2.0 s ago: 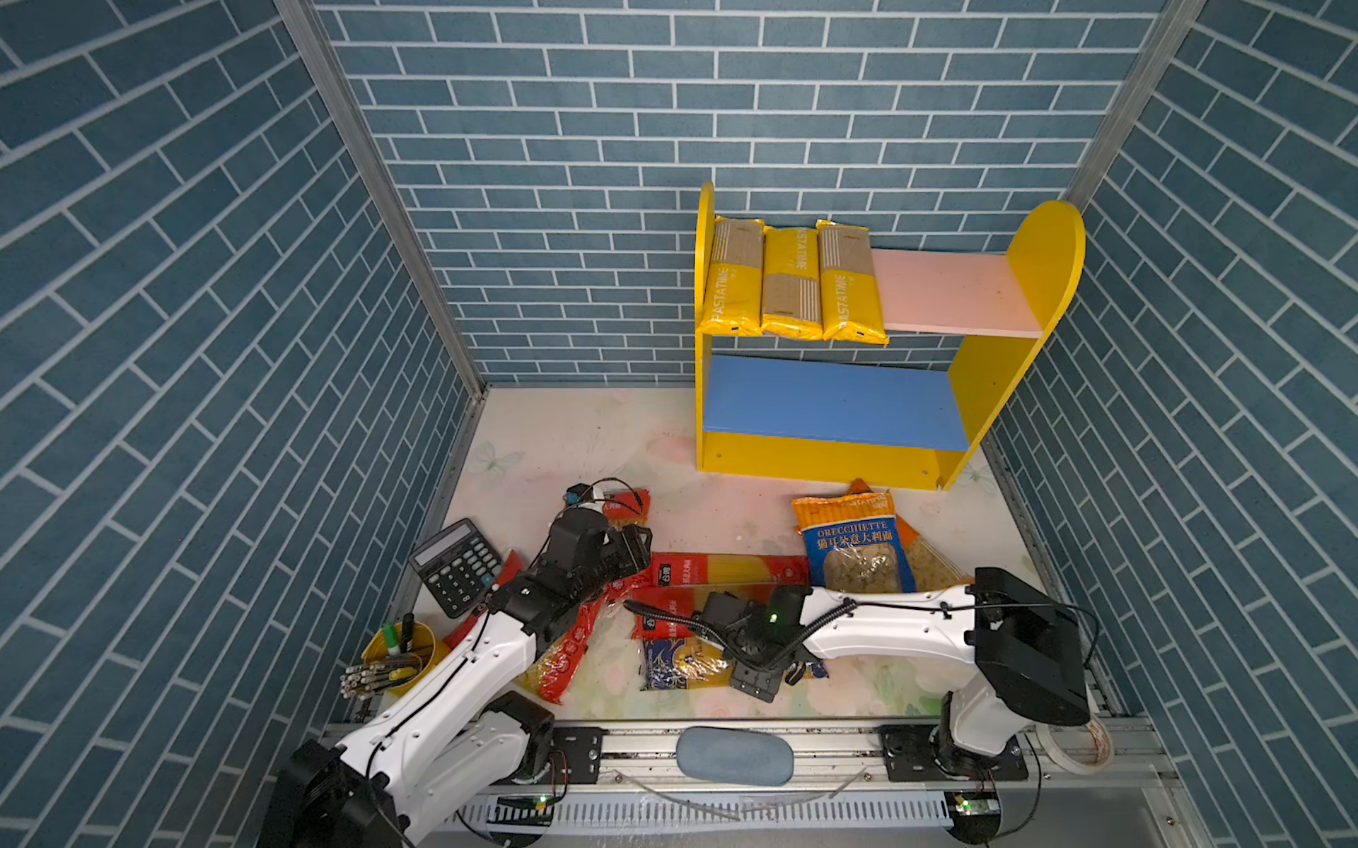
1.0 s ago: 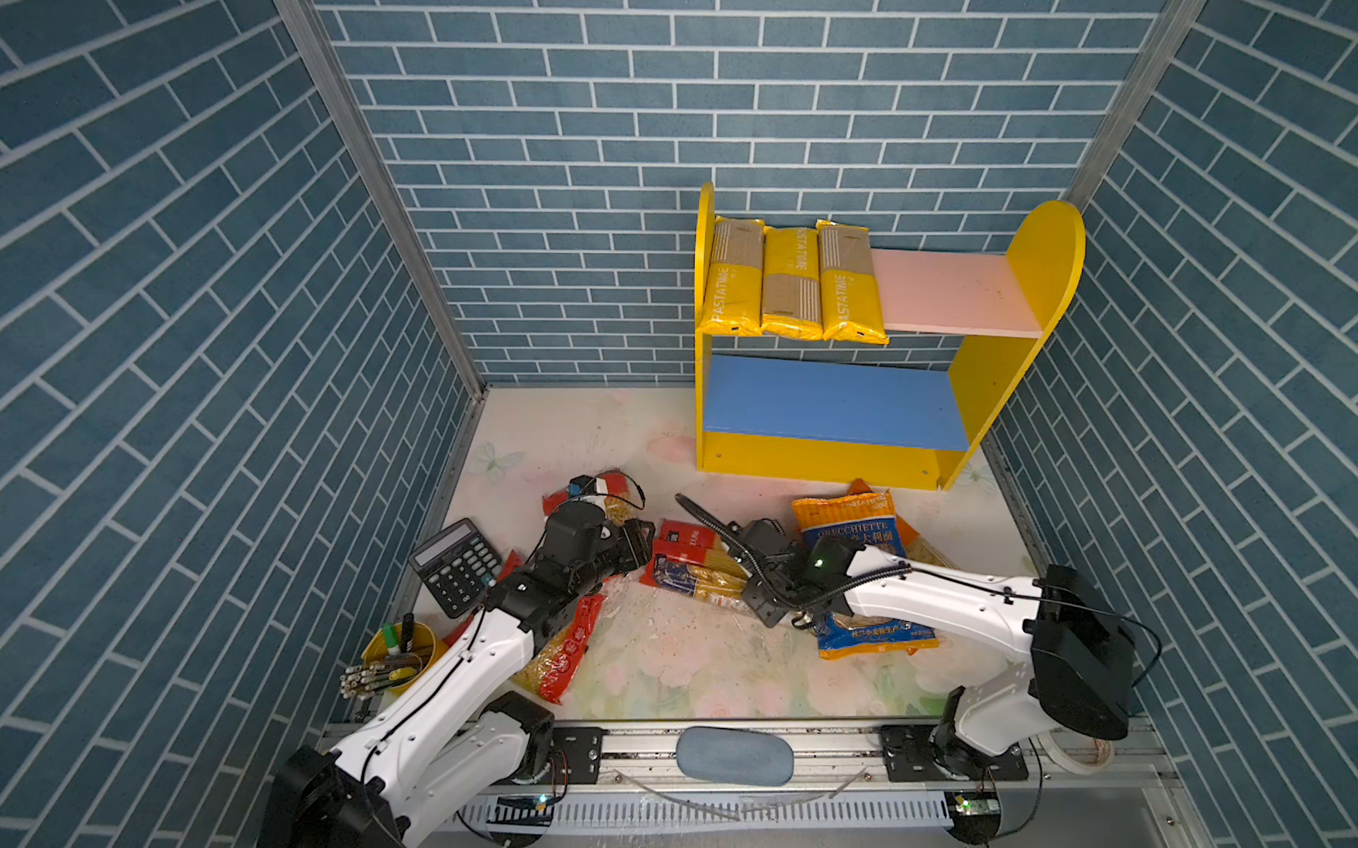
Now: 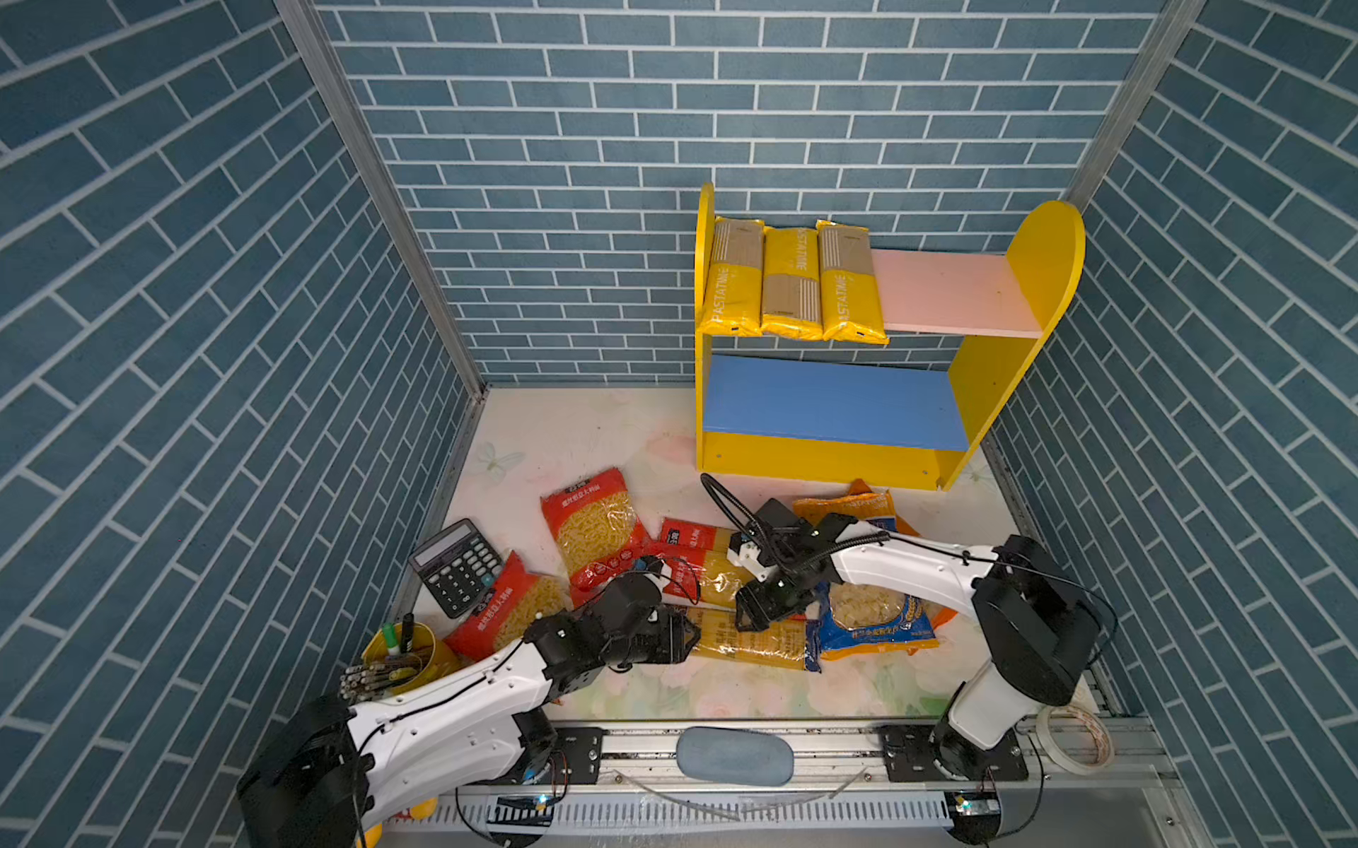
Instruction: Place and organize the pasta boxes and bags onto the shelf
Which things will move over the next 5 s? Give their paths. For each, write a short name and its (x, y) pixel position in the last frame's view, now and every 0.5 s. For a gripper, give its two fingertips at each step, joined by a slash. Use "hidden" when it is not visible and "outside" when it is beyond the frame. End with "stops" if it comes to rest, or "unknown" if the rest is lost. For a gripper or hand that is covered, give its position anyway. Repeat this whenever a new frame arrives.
blue and yellow spaghetti bag: (732, 636) (732, 640) (734, 637) (746, 577) (758, 581) (759, 580) (754, 574) (741, 557) (729, 539) (717, 525) (684, 483)
robot's left gripper: (676, 635)/(700, 635) (681, 639)/(698, 639) (674, 617)/(694, 618) (664, 573)/(691, 574) (702, 567)/(728, 565) (724, 577)/(743, 575) (701, 540)/(724, 532) (704, 521)/(724, 509) (718, 506)/(726, 500) (716, 492)/(720, 489) (672, 445)/(676, 442)
robot's right gripper: (739, 628)/(764, 616) (728, 635)/(742, 626) (724, 630)/(726, 629) (741, 571)/(743, 570) (753, 574)/(767, 577) (755, 583)/(763, 584) (755, 572)/(758, 573) (736, 548)/(738, 549) (728, 539)/(730, 540) (723, 527)/(732, 531) (724, 522)/(739, 529)

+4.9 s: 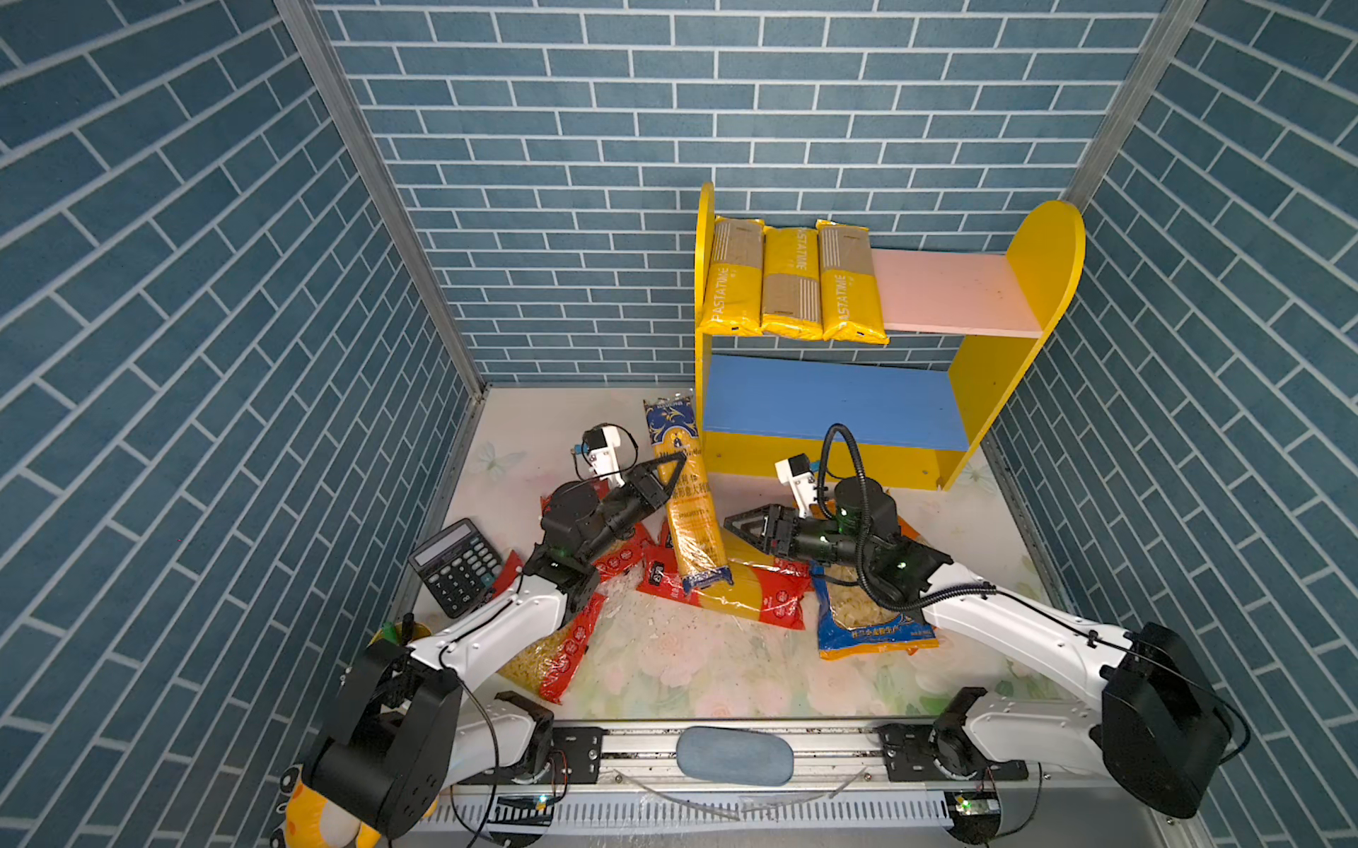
blue and yellow spaghetti bag: (687, 492) (668, 445) (671, 426) (667, 411) (663, 396) (679, 371) (772, 305) (901, 278) (929, 279) (903, 282) (902, 284)
robot's left gripper: (680, 459)/(684, 456) (654, 415)/(658, 411) (658, 398)/(661, 395) (659, 398)/(663, 394) (655, 395)/(662, 385) (654, 409)/(661, 404) (697, 455)/(712, 453) (709, 473)/(725, 470) (708, 483)/(724, 480) stops
robot's right gripper: (726, 524)/(739, 530) (712, 510)/(722, 520) (705, 487)/(710, 496) (706, 478)/(707, 481) (700, 464)/(702, 465) (705, 416)/(707, 417) (800, 356)/(803, 358) (910, 316)/(914, 322) (923, 307)/(924, 316) (905, 302)/(906, 312) (911, 305)/(912, 334)

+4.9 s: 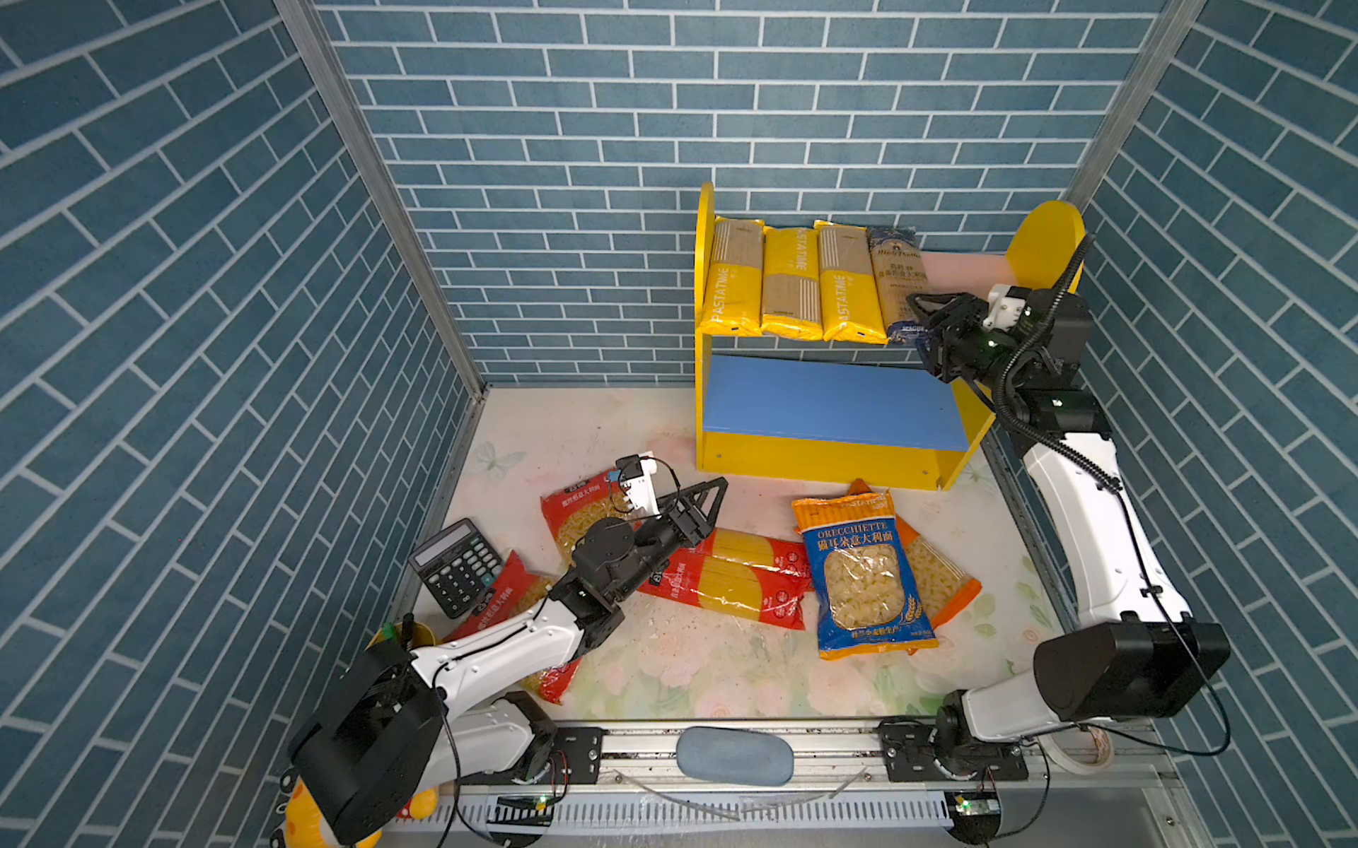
robot's left gripper: (709, 485)/(725, 482) (713, 491)/(730, 488) (708, 513)/(731, 511) (709, 566)/(737, 567) (693, 591)/(717, 592) (695, 602)/(710, 602) (695, 603)/(708, 603) (694, 601)/(705, 600) (678, 568)/(694, 568) (680, 566)/(699, 565) (691, 575)/(707, 574)
robot's right gripper: (910, 298)/(910, 325) (915, 325)/(916, 349) (838, 421)/(846, 436) (761, 543)/(784, 551) (751, 570)/(780, 567) (743, 578)/(769, 576) (744, 606)/(768, 606) (732, 612)/(738, 610) (742, 606)/(744, 605) (754, 591)/(764, 590) (752, 601)/(773, 597)

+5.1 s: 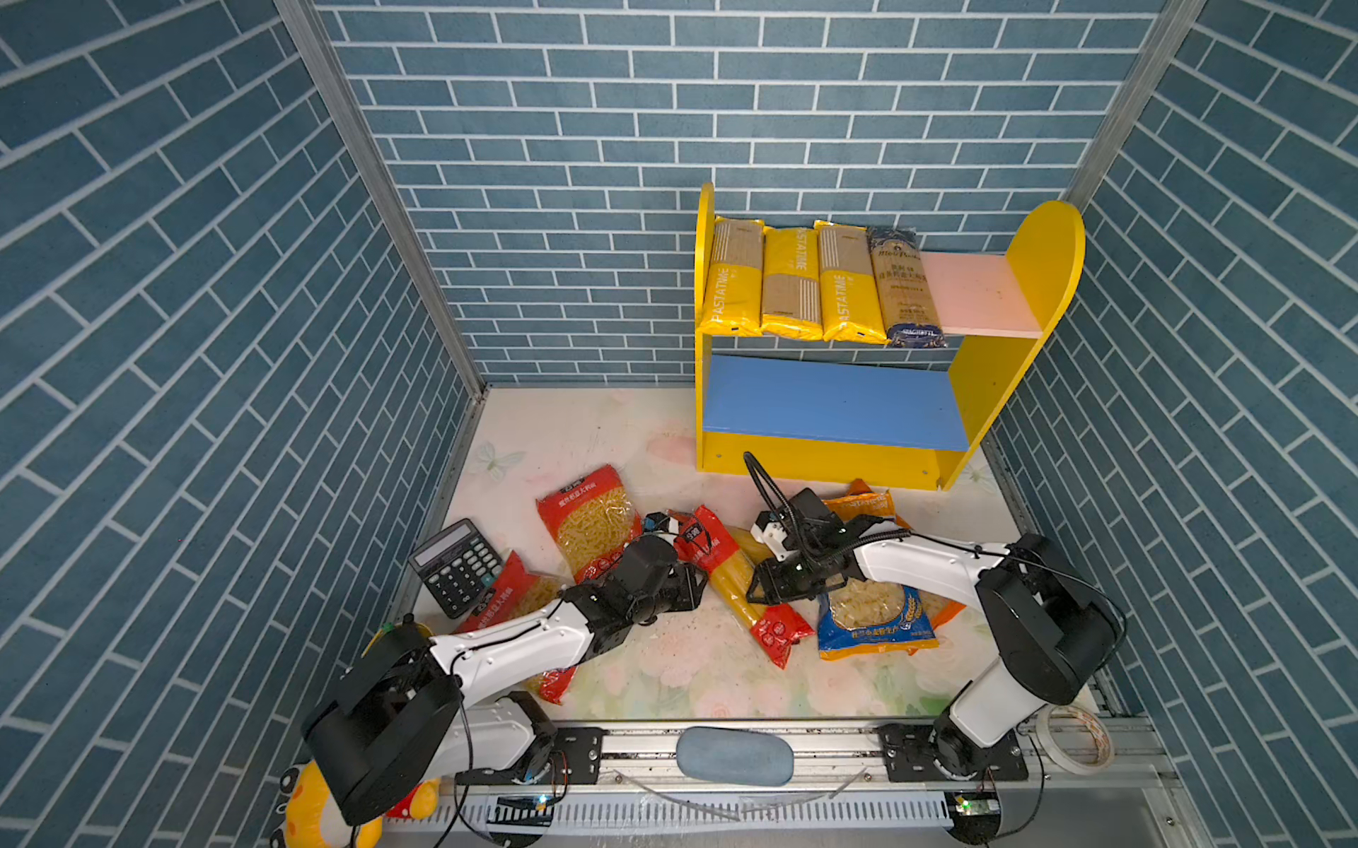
red and yellow spaghetti bag: (743, 585) (737, 567) (730, 549) (722, 527) (713, 513) (713, 494) (691, 444) (685, 425) (683, 421) (701, 391) (738, 336)
robot's left gripper: (690, 578)/(707, 576) (684, 550)/(709, 548) (655, 507)/(689, 498) (676, 499)/(701, 488) (703, 480)/(716, 475) (713, 456)/(718, 454) (678, 400)/(684, 397) (671, 385)/(676, 381) (667, 383)/(672, 377) (653, 382)/(667, 369) (655, 413)/(673, 404)
robot's right gripper: (748, 600)/(767, 596) (748, 594)/(751, 593) (740, 559)/(743, 558) (734, 536)/(737, 535) (723, 533)/(724, 532) (719, 519)/(727, 519) (726, 515)/(737, 515) (723, 480)/(730, 484) (721, 461)/(723, 463) (720, 444)/(722, 445) (749, 390)/(751, 391)

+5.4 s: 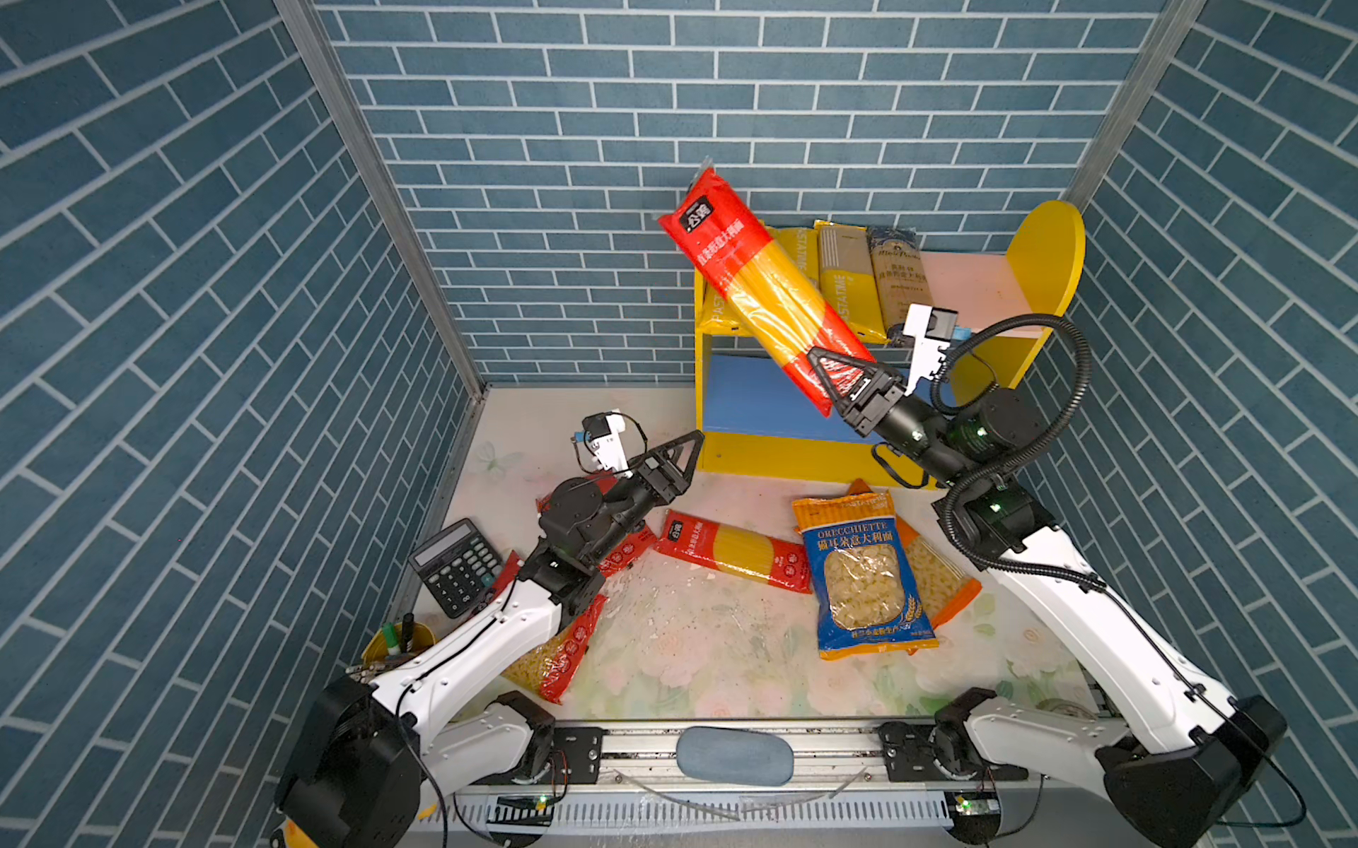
red and yellow spaghetti bag: (768, 293) (901, 273) (940, 274) (955, 280) stops
red and yellow spaghetti bag: (736, 551) (736, 551) (736, 551) (736, 551) (736, 551) (736, 551) (736, 551) (736, 551) (735, 556) (728, 579) (722, 601)
robot's left gripper: (682, 443)/(701, 435) (703, 466)/(724, 458) (704, 472)/(726, 465) (703, 478)/(725, 471) (701, 479)/(723, 472) (698, 487)/(720, 480) (699, 487)/(721, 481) (714, 536)/(747, 537) (692, 587)/(726, 582) (677, 572)/(706, 565) (681, 565)/(706, 559)
robot's right gripper: (814, 349)/(817, 348) (918, 321)/(924, 324) (992, 294)/(996, 302) (971, 305)/(971, 315) (958, 295)/(956, 314) (965, 302)/(961, 336) (951, 350)/(953, 380) (797, 480)/(815, 490) (750, 539)/(773, 542) (745, 546)/(768, 548) (743, 589)/(766, 595)

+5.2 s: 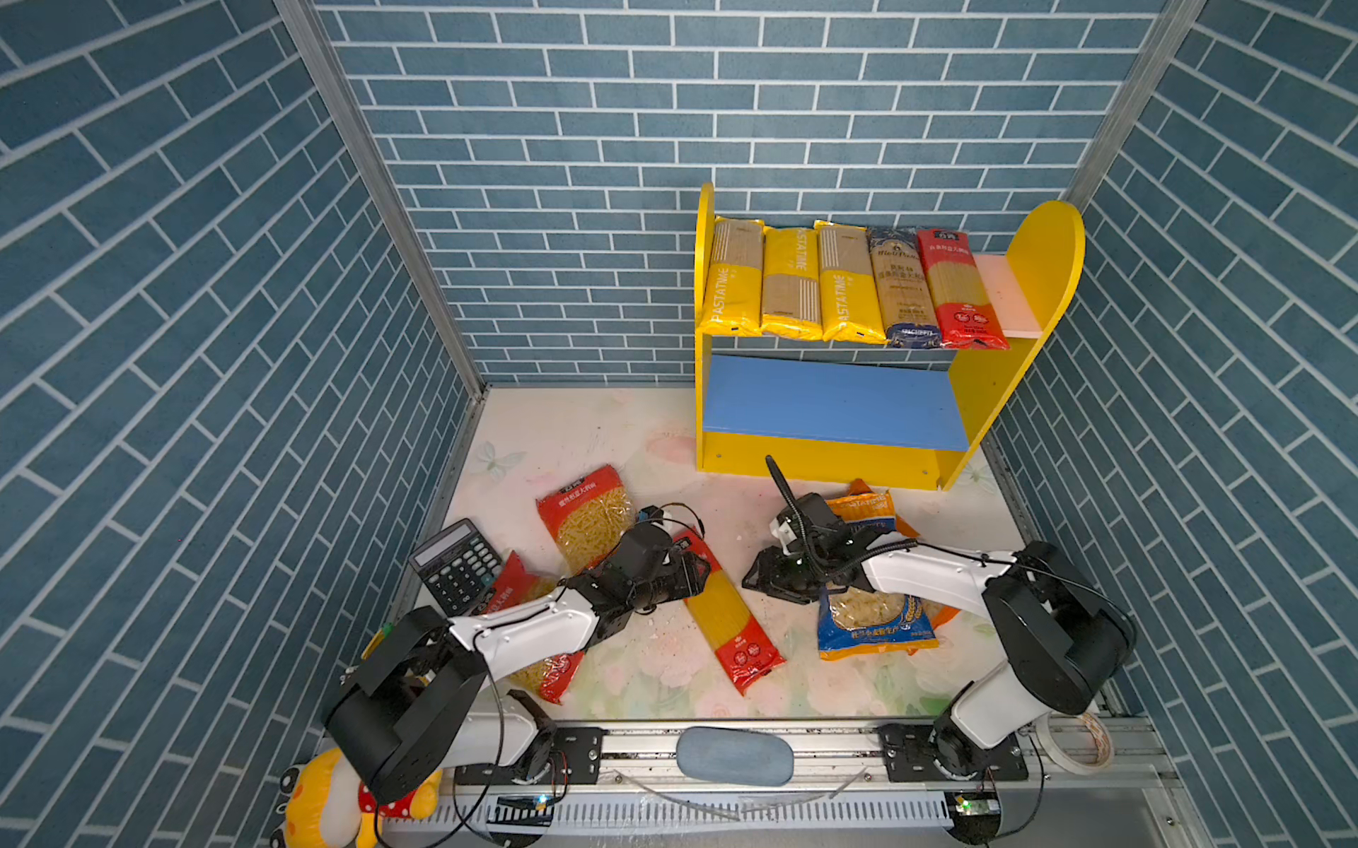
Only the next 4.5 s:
red and yellow spaghetti bag: (719, 611) (724, 608) (724, 606) (729, 572) (726, 532) (721, 512) (699, 452) (691, 427) (692, 420) (692, 390)
robot's left gripper: (685, 574)/(709, 568) (695, 611)/(715, 606) (699, 602)/(707, 599) (666, 539)/(689, 531) (696, 506)/(715, 495) (715, 481)/(718, 478) (697, 423)/(701, 420) (674, 394)/(677, 390) (669, 393)/(675, 386) (656, 396)/(668, 382)
robot's right gripper: (744, 585)/(766, 593) (720, 592)/(736, 596) (719, 590)/(724, 592) (728, 559)/(729, 560) (726, 519)/(727, 519) (729, 505)/(732, 506) (744, 508)/(753, 511) (729, 491)/(739, 492) (724, 477)/(727, 478) (718, 453)/(719, 453)

